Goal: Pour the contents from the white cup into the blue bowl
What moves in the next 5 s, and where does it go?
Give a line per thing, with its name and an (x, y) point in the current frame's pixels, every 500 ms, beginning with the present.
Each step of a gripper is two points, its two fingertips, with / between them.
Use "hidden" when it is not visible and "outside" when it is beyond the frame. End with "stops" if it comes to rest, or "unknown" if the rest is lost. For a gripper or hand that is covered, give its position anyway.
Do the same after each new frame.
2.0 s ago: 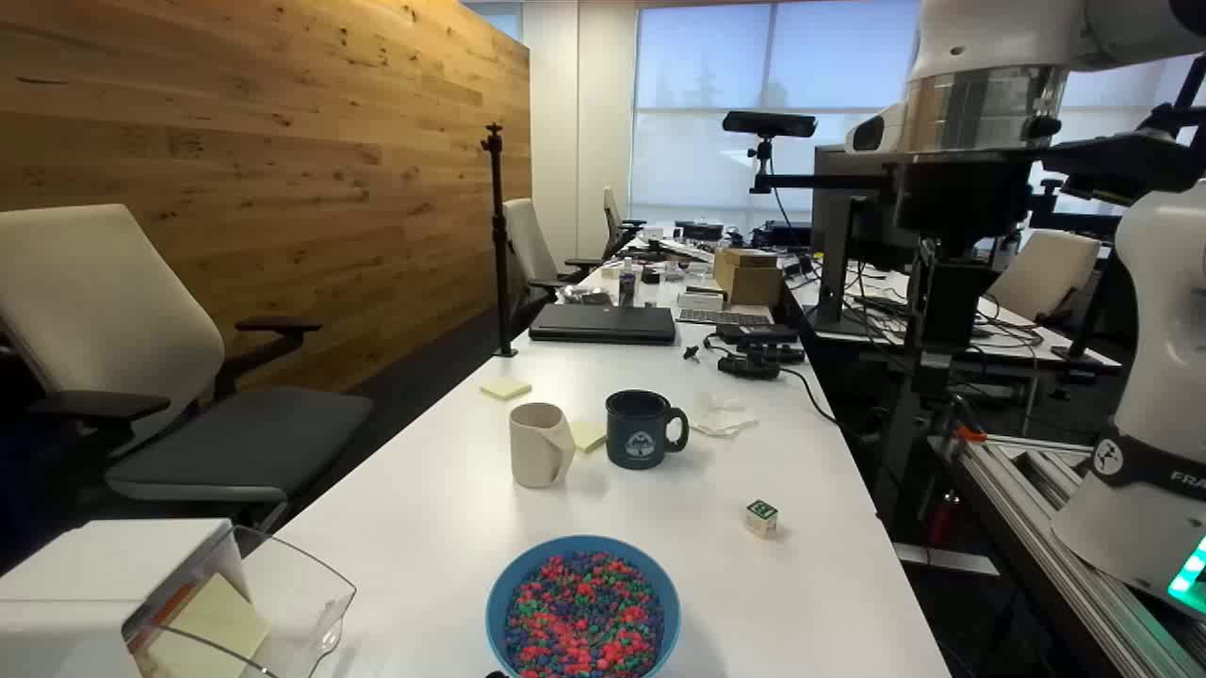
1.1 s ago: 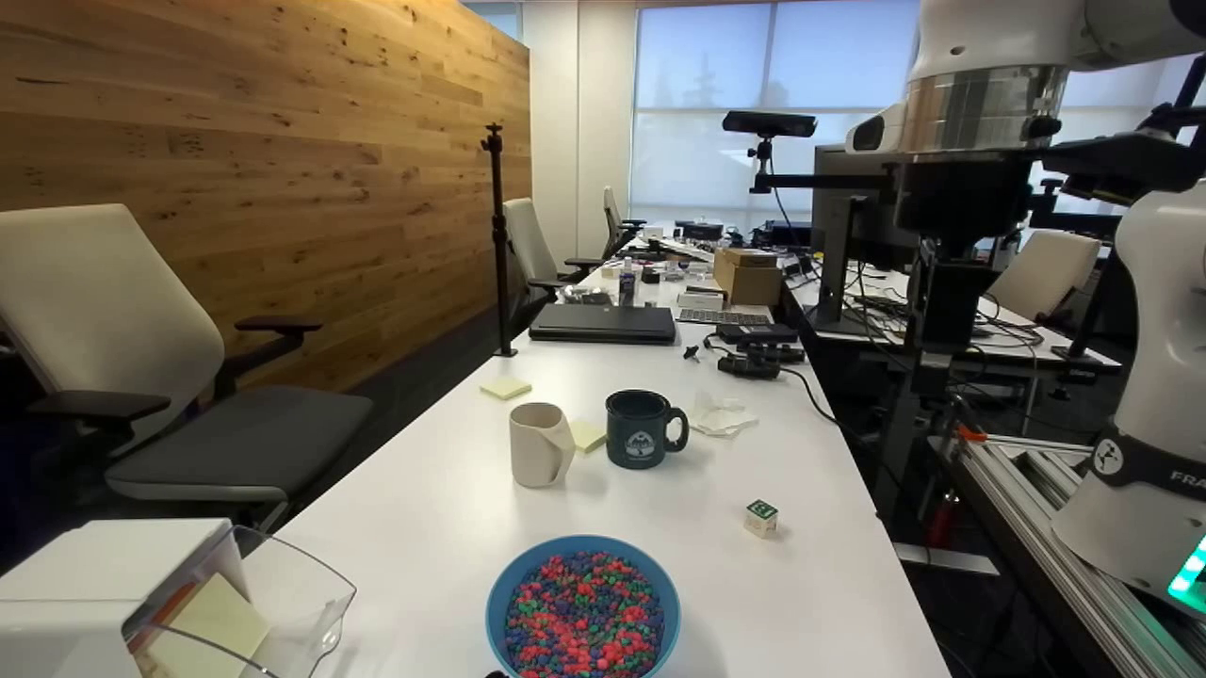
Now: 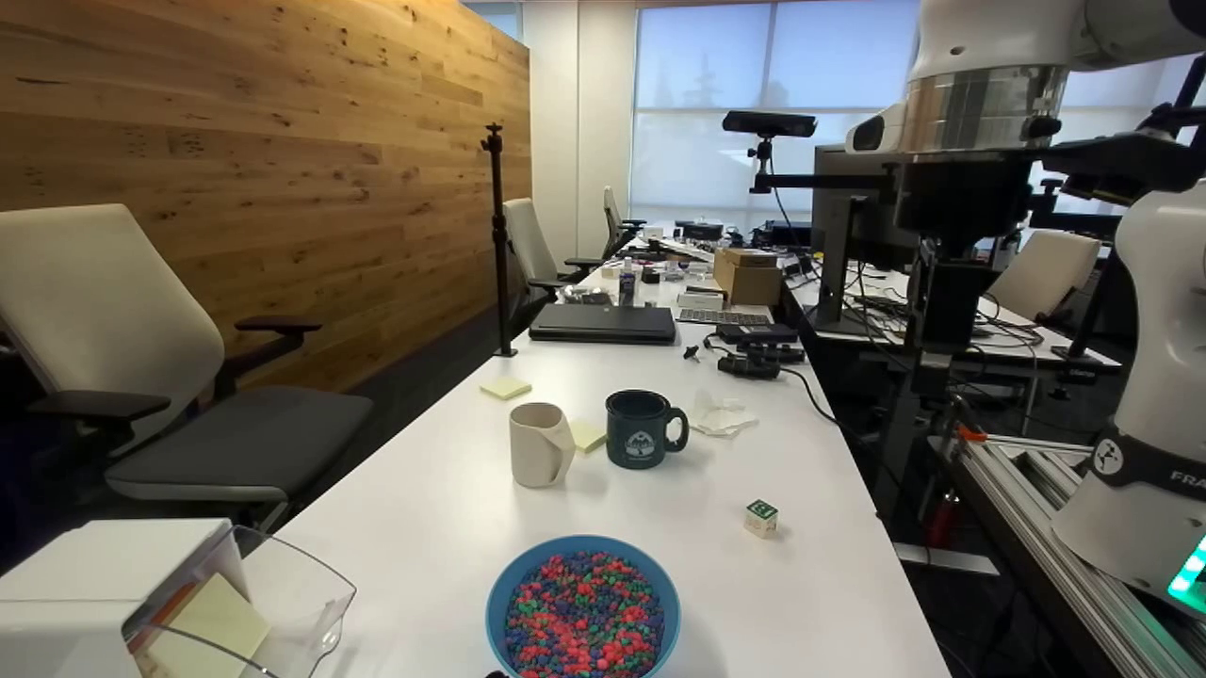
gripper: (911, 354)/(918, 391) (911, 354)/(918, 391) (911, 354)/(918, 391) (843, 315)/(839, 347) (749, 282)/(732, 309) (704, 283)/(677, 308) (715, 318)/(687, 352) (676, 301)/(633, 320) (657, 279)/(607, 288) (657, 280)/(608, 289) (667, 291)/(619, 304)

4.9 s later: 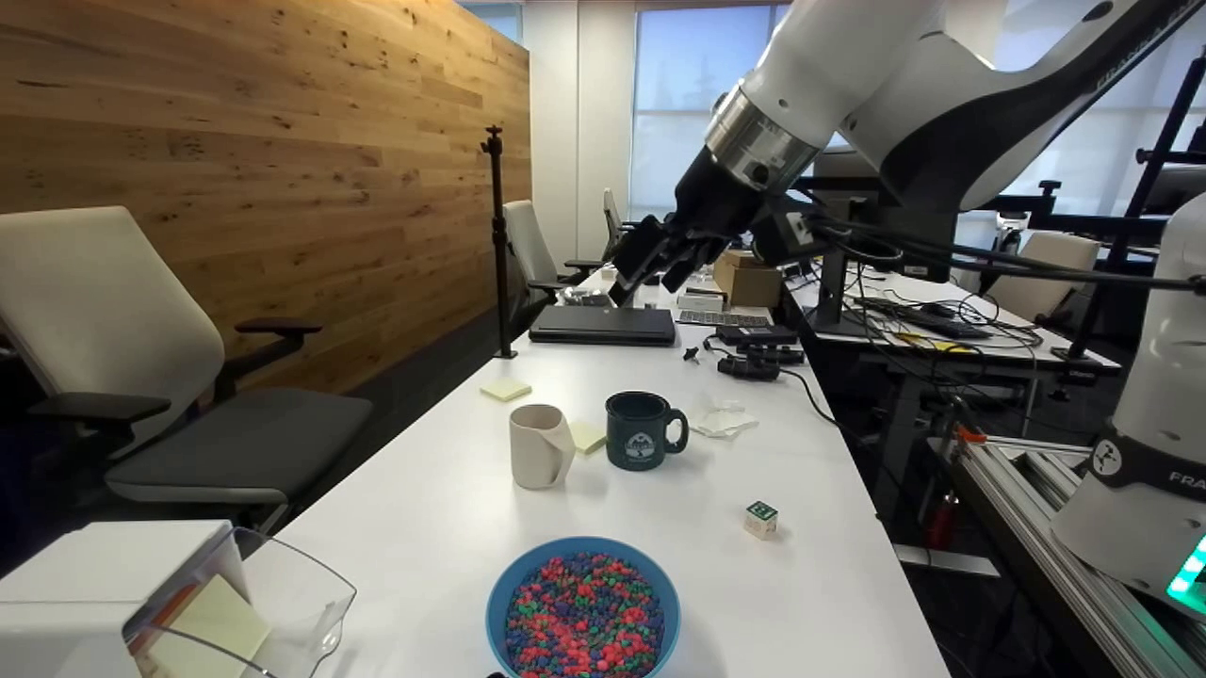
gripper: (663, 287)/(615, 298) (664, 282)/(613, 289) (663, 307)/(611, 316) (680, 347)/(630, 363) (685, 367)/(634, 386) (674, 394)/(624, 417) (646, 397)/(594, 419) (622, 393)/(569, 412) (618, 405)/(565, 426) (620, 414)/(567, 435) (621, 417)/(568, 439)

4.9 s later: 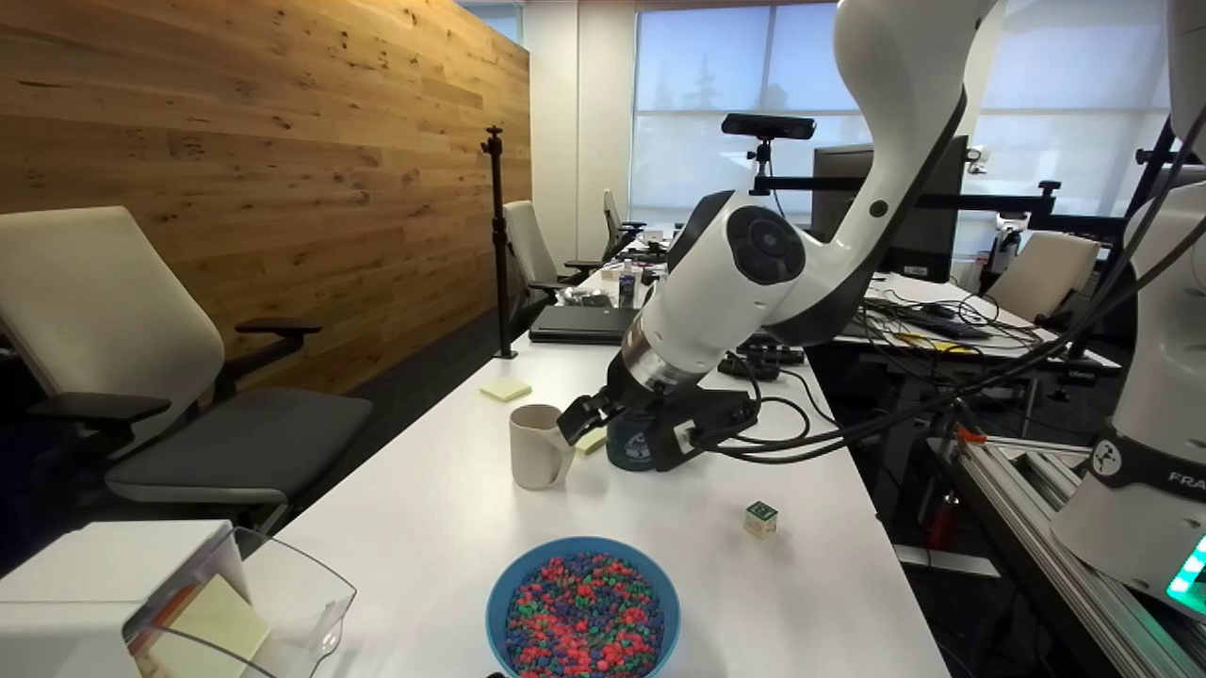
gripper: (621, 416)/(569, 438) (614, 423)/(561, 445) (609, 433)/(557, 456) (603, 435)/(550, 458) (598, 440)/(546, 463) (592, 446)/(541, 470) (590, 440)/(539, 463) (584, 439)/(532, 462) (581, 440)/(528, 463) (582, 433)/(530, 455) (588, 436)/(537, 458)

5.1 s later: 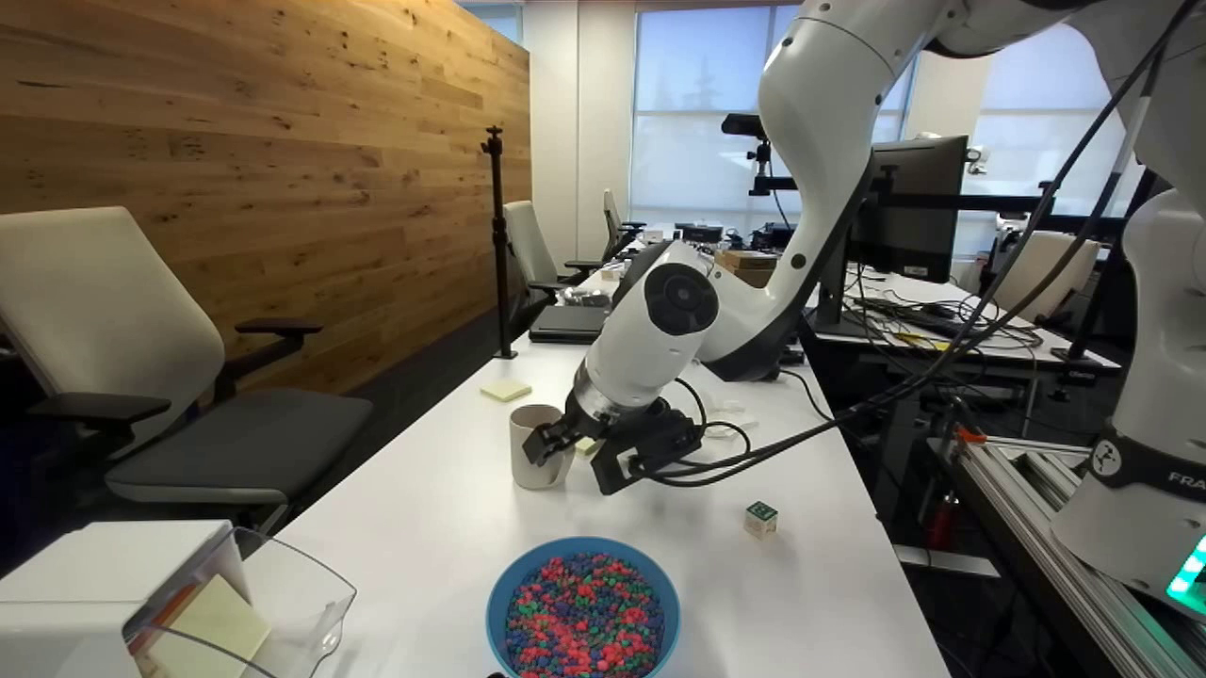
white cup: (539, 444) (539, 444) (539, 444) (538, 442) (534, 433) (530, 424) (528, 401) (546, 360) (592, 360) (647, 368) (683, 378)
gripper: (589, 436)/(538, 459) (593, 443)/(542, 466) (591, 444)/(547, 464) (577, 452)/(559, 460) (575, 452)/(559, 459) (567, 441)/(552, 448) (563, 412)/(547, 417) (583, 369)/(566, 373) (632, 370)/(616, 376) (706, 388)/(692, 396) (725, 378)/(711, 388)

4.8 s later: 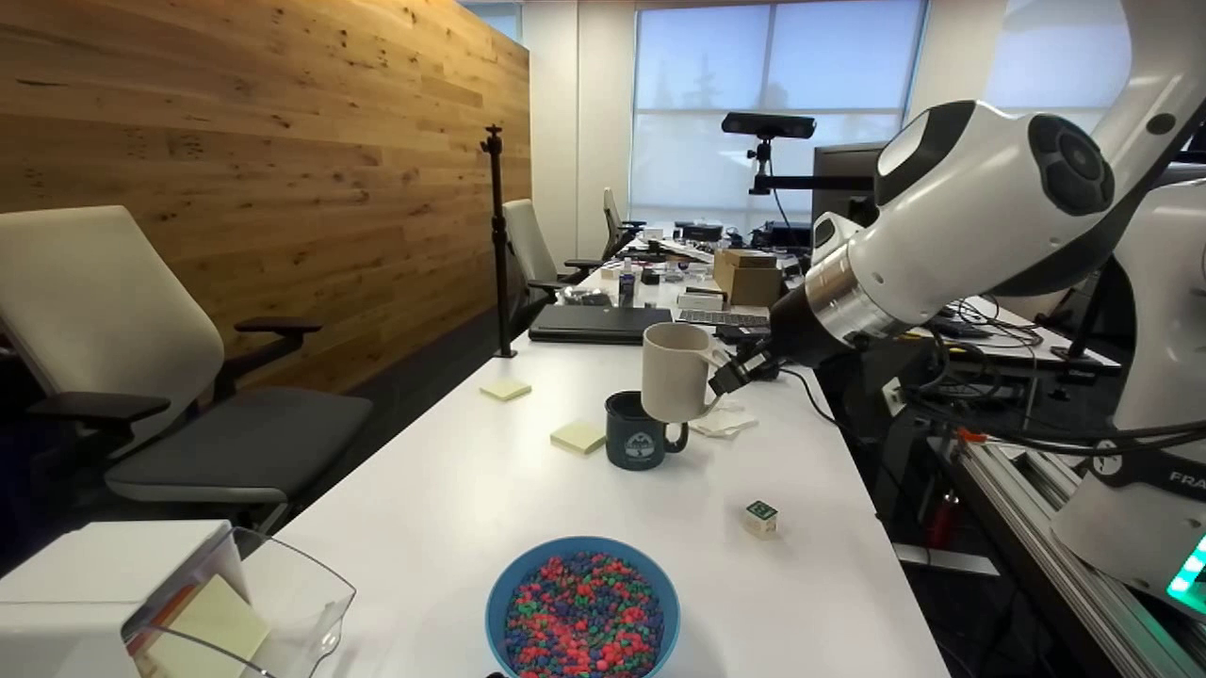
white cup: (680, 373) (687, 386) (697, 397) (712, 399) (712, 396) (705, 403) (702, 413) (693, 413) (680, 407) (666, 402) (665, 409)
colorful candies: hidden hidden hidden hidden hidden (684, 422) (688, 428) (683, 427) (673, 419) (662, 411) (660, 409)
gripper: (726, 380)/(712, 389) (732, 387)/(720, 399) (750, 390)/(740, 406) (770, 388)/(762, 408) (769, 388)/(761, 409) (764, 387)/(754, 412) (760, 408)/(751, 435) (757, 386)/(749, 414) (736, 372)/(731, 402) (725, 366)/(722, 396) (722, 360)/(719, 390)

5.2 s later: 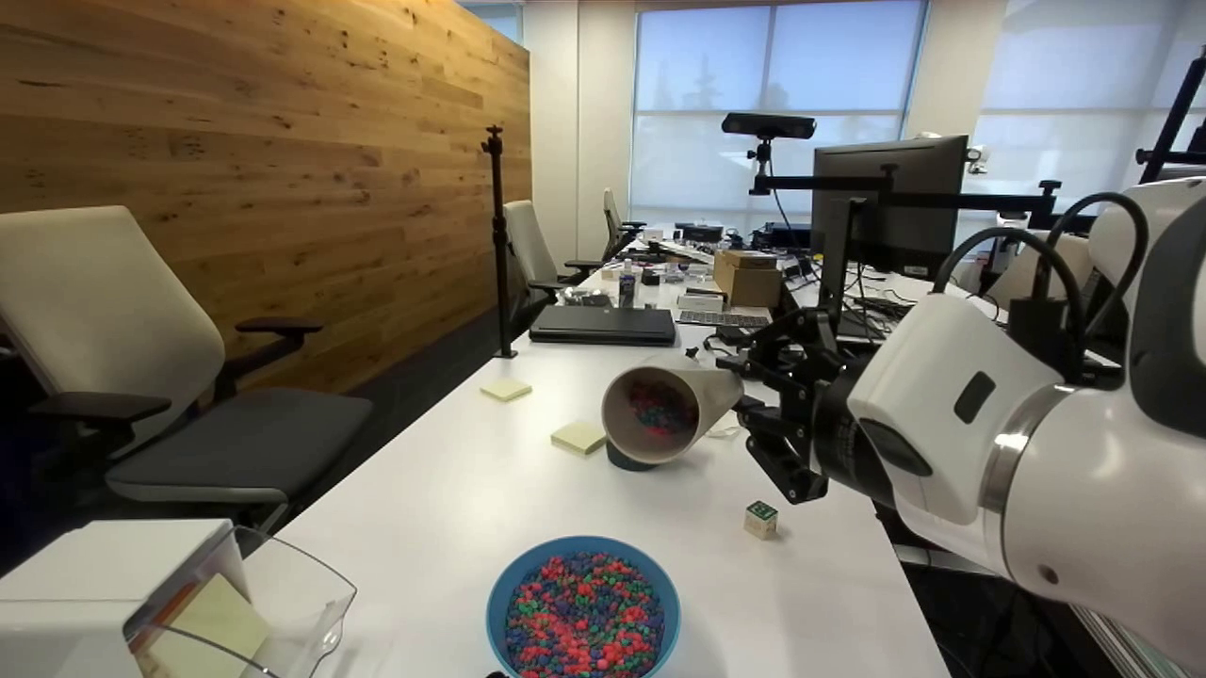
white cup: (665, 412) (666, 412) (666, 412) (667, 414) (662, 431) (657, 448) (657, 457) (660, 462) (661, 463) (659, 463) (646, 461)
colorful candies: (660, 409) (659, 412) (658, 415) (657, 420) (653, 442) (650, 463) (650, 481) (652, 496) (652, 506) (650, 512) (639, 518)
gripper: (723, 364)/(722, 395) (727, 369)/(728, 400) (716, 366)/(718, 396) (713, 365)/(717, 393) (708, 371)/(711, 398) (704, 397)/(708, 423) (701, 408)/(707, 431) (702, 413)/(709, 435) (701, 415)/(709, 436) (696, 416)/(705, 435) (681, 414)/(691, 432)

